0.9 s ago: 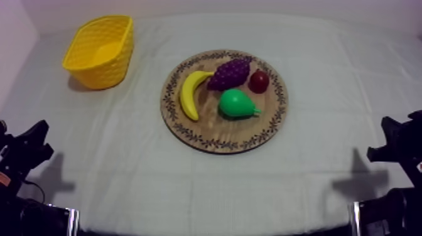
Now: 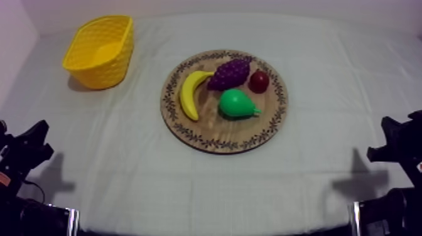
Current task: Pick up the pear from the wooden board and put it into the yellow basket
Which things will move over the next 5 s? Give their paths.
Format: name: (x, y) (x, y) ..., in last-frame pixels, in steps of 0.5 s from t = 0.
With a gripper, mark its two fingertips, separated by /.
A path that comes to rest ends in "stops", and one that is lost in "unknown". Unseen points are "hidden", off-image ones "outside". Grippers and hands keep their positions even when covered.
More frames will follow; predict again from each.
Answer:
green toy pear: (237, 104) (237, 104) (237, 104) (237, 104) (237, 104) (237, 104) (237, 104) (237, 104) hidden (235, 92) hidden
robot's left gripper: (46, 125)/(46, 125) (39, 119)/(42, 119) (24, 52)/(28, 52) (90, 5)/(94, 7) (177, 64)/(180, 69) (190, 84)/(201, 102) (201, 71)/(229, 112) (222, 96)/(247, 131) (223, 96)/(245, 123) (218, 66)/(237, 83) outside

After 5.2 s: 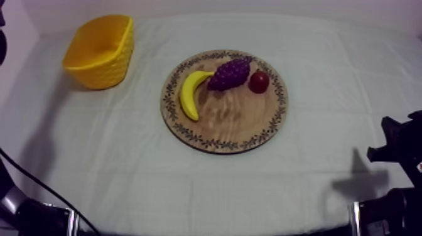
green toy pear: hidden (92, 15) (99, 35) (104, 45) (112, 50) stops
robot's left gripper: outside (90, 16)/(109, 15) (97, 45)/(115, 44) (96, 48)/(115, 47) (89, 50)/(102, 48) (60, 59)/(61, 59) (33, 88)/(33, 88) (9, 98)/(9, 98) (19, 108)/(19, 108) (24, 125)/(24, 125) (19, 126)/(19, 126)

